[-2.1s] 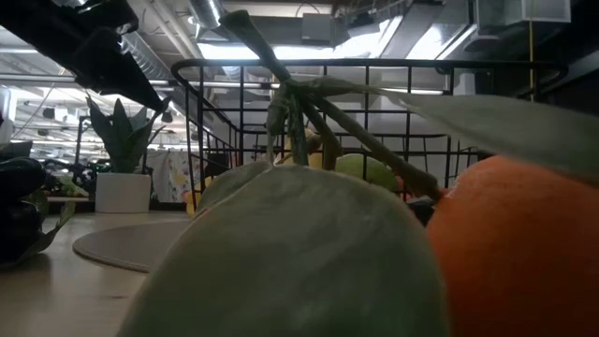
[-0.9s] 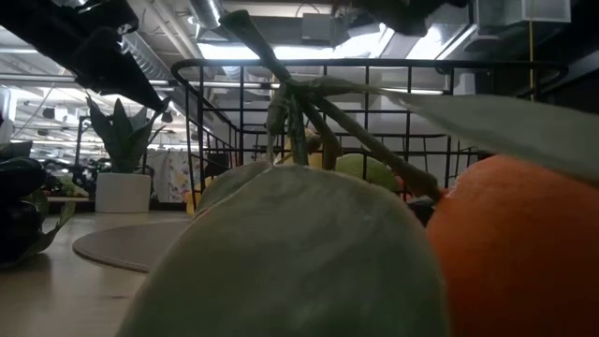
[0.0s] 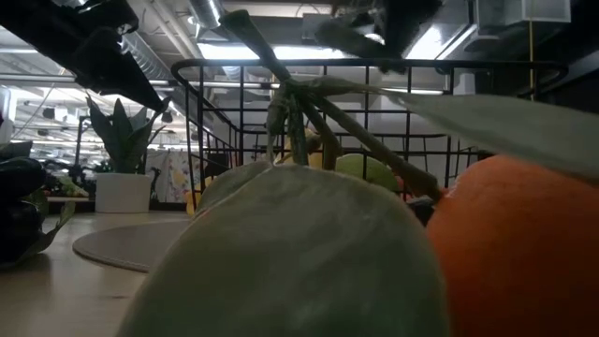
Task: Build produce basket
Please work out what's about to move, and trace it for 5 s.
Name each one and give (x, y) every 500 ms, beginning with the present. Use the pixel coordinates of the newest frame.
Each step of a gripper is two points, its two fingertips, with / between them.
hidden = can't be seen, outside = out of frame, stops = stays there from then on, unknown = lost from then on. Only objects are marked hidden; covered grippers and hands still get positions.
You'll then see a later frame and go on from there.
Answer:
elongated green vegetable: (358, 45) (354, 68) (347, 50) (341, 32) (341, 28) (341, 24) hidden hidden hidden hidden hidden
robot's right gripper: (386, 74)/(385, 75) (380, 105)/(380, 105) (350, 92)/(349, 93) (352, 73)/(351, 75) (352, 67)/(350, 71) (349, 62)/(347, 66) (346, 73)/(343, 80) (343, 71)/(339, 79) (373, 11)/(369, 26) (436, 32)/(431, 45) (458, 43)/(455, 53)

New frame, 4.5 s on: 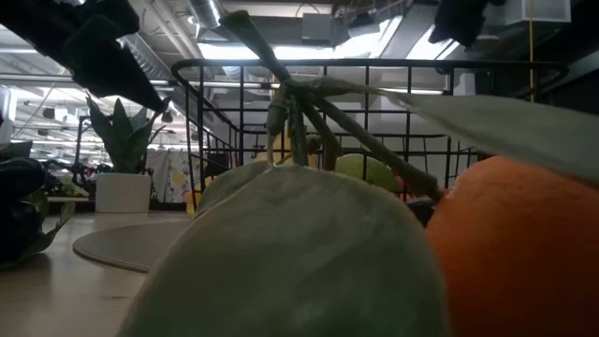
yellow starfruit: (210, 197) (210, 197) (210, 197) (210, 197) (210, 197) (210, 197) (207, 196) (201, 191) (201, 182) (218, 146) (242, 92)
robot's left gripper: (164, 105)/(165, 103) (169, 102)/(171, 100) (204, 109)/(207, 106) (222, 142)/(224, 140) (233, 136)/(235, 134) (224, 157)/(223, 158) (218, 184)/(217, 186) (212, 191)/(211, 192) (208, 191)/(208, 191) (232, 124)/(232, 124) (254, 57)/(254, 57)
robot's right gripper: (436, 32)/(431, 45) (458, 43)/(455, 53) stops

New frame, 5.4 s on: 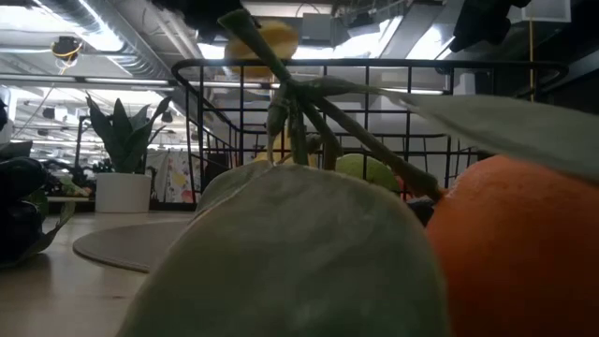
yellow starfruit: (262, 50) (272, 20) (285, 4) (312, 8) (319, 29) (310, 49) (303, 58) (304, 56) (278, 130) (277, 160) (278, 163)
robot's left gripper: (263, 35)/(263, 35) outside outside outside (333, 9)/(333, 9) (308, 39)/(308, 39) (310, 41)/(310, 40) (310, 41)/(310, 39) (314, 47)/(311, 40) (283, 31)/(278, 19) (105, 15)/outside
robot's right gripper: (457, 44)/(454, 54) (457, 44)/(454, 54) (456, 43)/(453, 53) (455, 43)/(453, 53) (454, 42)/(452, 53) (456, 49)/(453, 59) (453, 64)/(451, 74) (416, 19)/(413, 33) (397, 29)/(393, 41) (402, 27)/(397, 40) (408, 21)/(401, 36)

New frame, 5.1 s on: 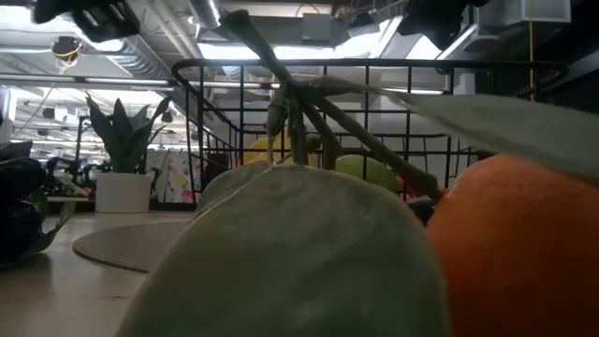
bunch of dark grapes: (13, 213) (13, 213) (13, 213) (13, 213) (13, 213) (15, 214) (25, 219) (29, 223) (14, 166) hidden hidden
robot's left gripper: (51, 17)/outside (7, 37)/outside (44, 64)/(21, 43) (39, 68)/(10, 37) outside outside outside outside outside outside outside
robot's right gripper: (408, 21)/(402, 36) (408, 20)/(402, 35) (412, 12)/(407, 31) outside/(433, 2) outside/(552, 19) outside outside outside outside outside outside

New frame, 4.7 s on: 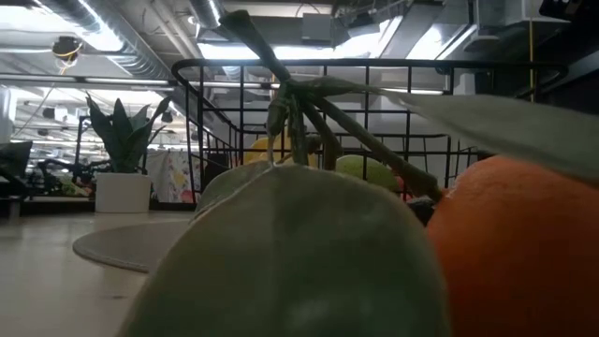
bunch of dark grapes: hidden hidden hidden hidden hidden hidden (303, 6) hidden hidden (335, 4) hidden
robot's right gripper: outside outside outside outside/(479, 2) (465, 16)/(460, 23) (456, 14)/(453, 19) (457, 15)/(455, 22) stops

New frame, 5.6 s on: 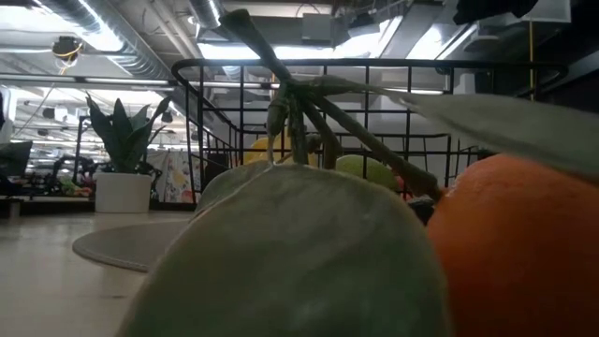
bunch of dark grapes: hidden (334, 6) (339, 11) (366, 79) (401, 176) stops
robot's right gripper: (461, 18)/(458, 27) (458, 29)/(455, 36) (458, 28)/(455, 35) (458, 28)/(455, 35) (458, 28)/(456, 35) (428, 30)/(432, 34) (403, 43)/(407, 45) (397, 109)/(402, 111) (388, 161)/(393, 162) (388, 170)/(393, 172) (388, 170)/(392, 171)

